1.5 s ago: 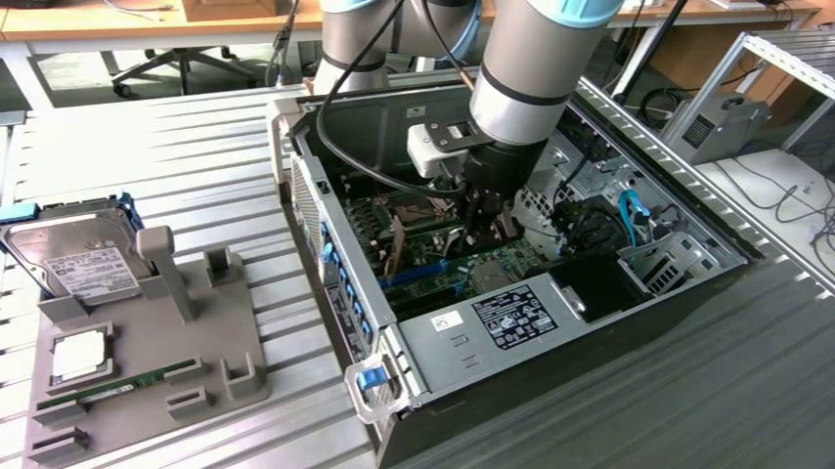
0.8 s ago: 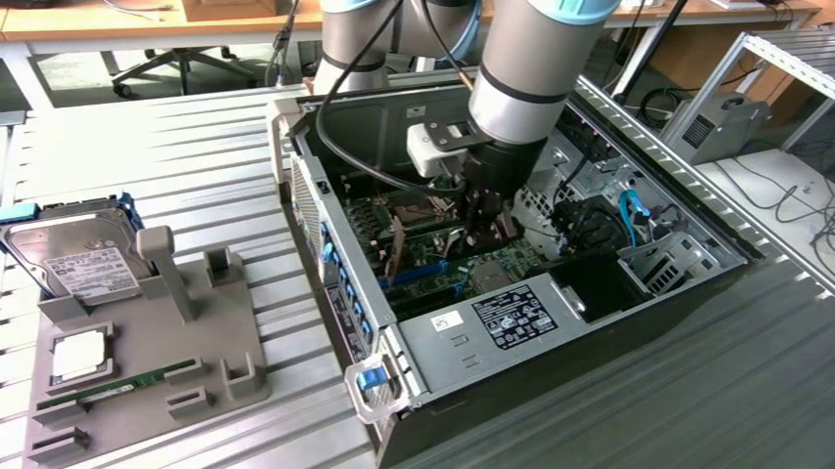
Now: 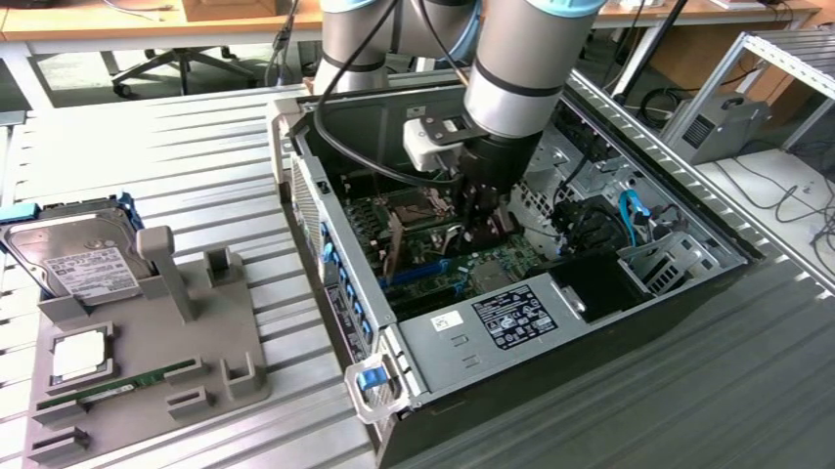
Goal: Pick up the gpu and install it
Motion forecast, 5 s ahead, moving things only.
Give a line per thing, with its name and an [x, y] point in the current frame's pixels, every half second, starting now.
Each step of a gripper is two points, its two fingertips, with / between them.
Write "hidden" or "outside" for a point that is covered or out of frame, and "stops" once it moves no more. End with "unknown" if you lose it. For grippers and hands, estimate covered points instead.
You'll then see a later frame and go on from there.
black graphics card: [451, 238] [448, 237] [445, 236] [443, 235] [440, 235] [438, 237] stops

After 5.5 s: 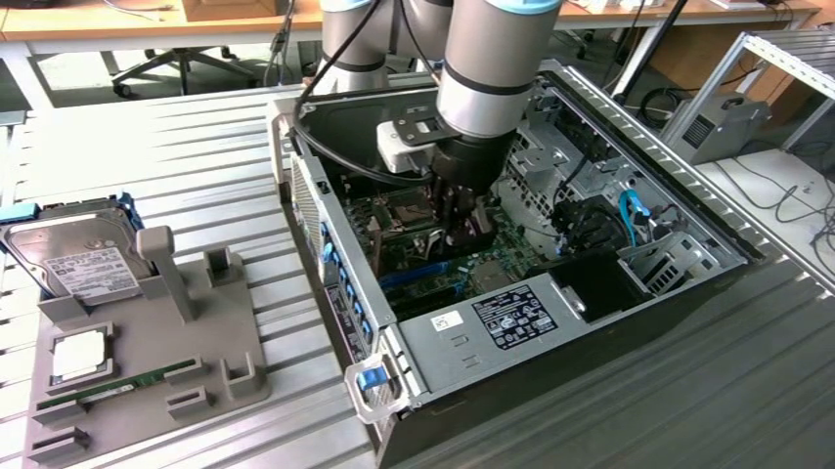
black graphics card: [433, 241] [431, 243] [428, 245] [426, 246] [423, 248] stops
gripper: [441, 238]/[447, 248] [436, 239]/[442, 250] [430, 241]/[436, 252] [429, 242]/[434, 253] [425, 245]/[430, 256] [420, 247]/[426, 257] [419, 248]/[425, 258] stops

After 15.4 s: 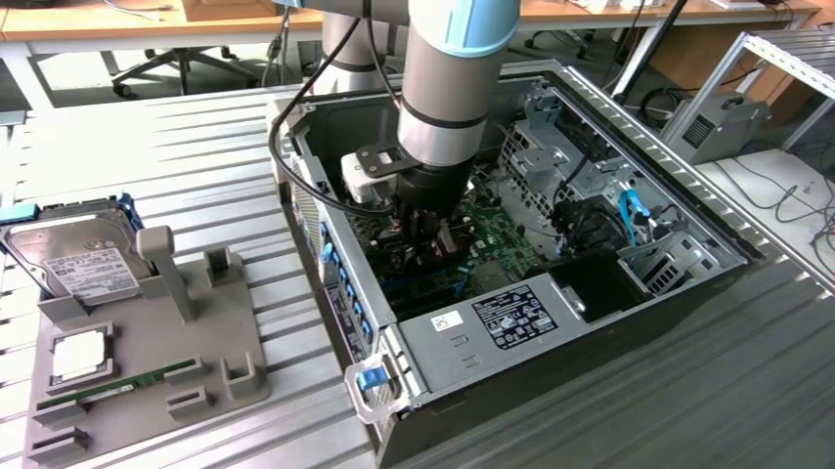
gripper: [411, 252]/[419, 267] [410, 250]/[420, 269] [411, 244]/[421, 263] [412, 236]/[423, 255] [413, 229]/[424, 248] [414, 223]/[426, 242] [423, 225]/[430, 235] [442, 226]/[442, 226] [444, 225]/[444, 226] [444, 225]/[444, 226] [433, 229]/[434, 229]

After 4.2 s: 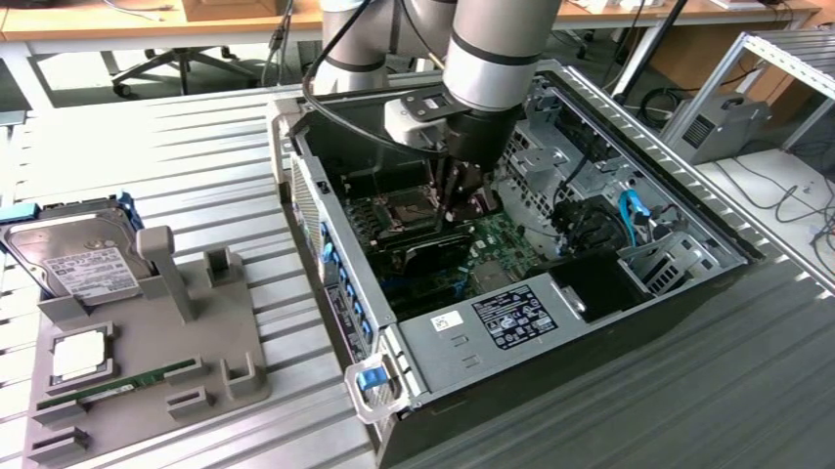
gripper: [444, 225]/[444, 226] [444, 225]/[444, 226] [429, 230]/[429, 230] [415, 234]/[416, 235] [405, 238]/[406, 238] [403, 241]/[403, 241] [401, 243]/[401, 244] [399, 245]/[399, 246] [396, 248]/[396, 249] stops

